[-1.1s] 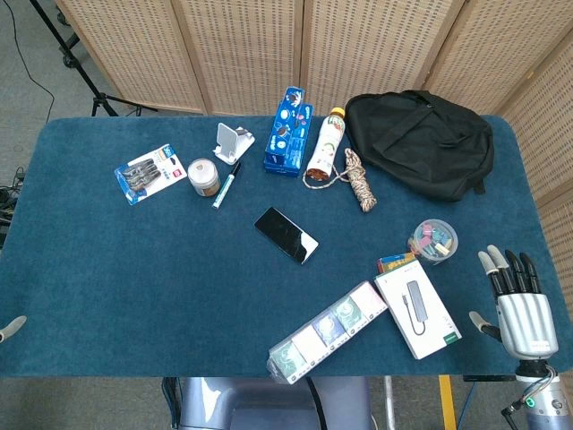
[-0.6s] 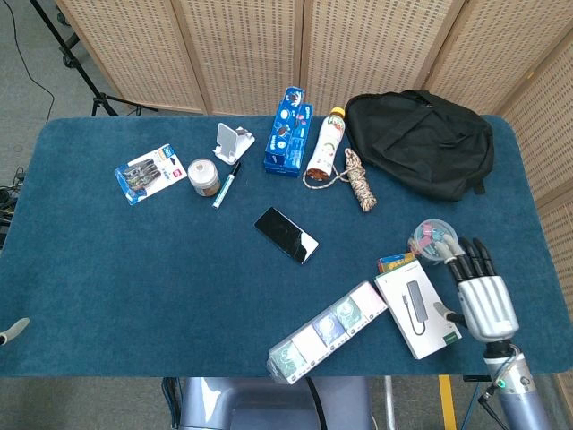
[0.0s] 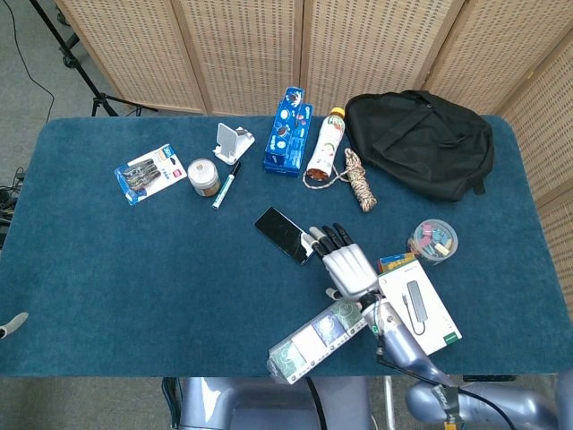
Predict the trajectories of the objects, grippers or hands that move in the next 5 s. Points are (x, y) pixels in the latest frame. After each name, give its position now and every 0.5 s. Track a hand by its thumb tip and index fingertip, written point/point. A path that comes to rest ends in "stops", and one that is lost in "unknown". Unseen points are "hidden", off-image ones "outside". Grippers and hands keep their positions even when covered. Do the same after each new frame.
smartphone with light blue back: (286, 236) (286, 236) (286, 236) (286, 236) (286, 242) (286, 255) (287, 260) (287, 260) (287, 259) (289, 257) (290, 247)
right robot hand: (328, 291)/(304, 236) (305, 273)/(283, 222) (294, 265)/(274, 213) (282, 264)/(269, 211) (277, 270)/(267, 217) (275, 281)/(261, 227) (277, 283)/(257, 231) (277, 280)/(254, 243) (280, 277)/(254, 244) (285, 272)/(260, 243) (292, 263)/(269, 243)

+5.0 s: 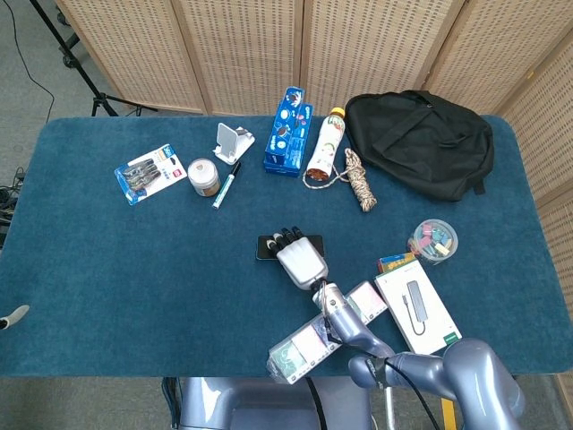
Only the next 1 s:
smartphone with light blue back: (290, 247) (289, 228) (289, 213)
right robot hand: (292, 263)/(269, 243) (290, 238)/(267, 218) (296, 212)/(280, 185)

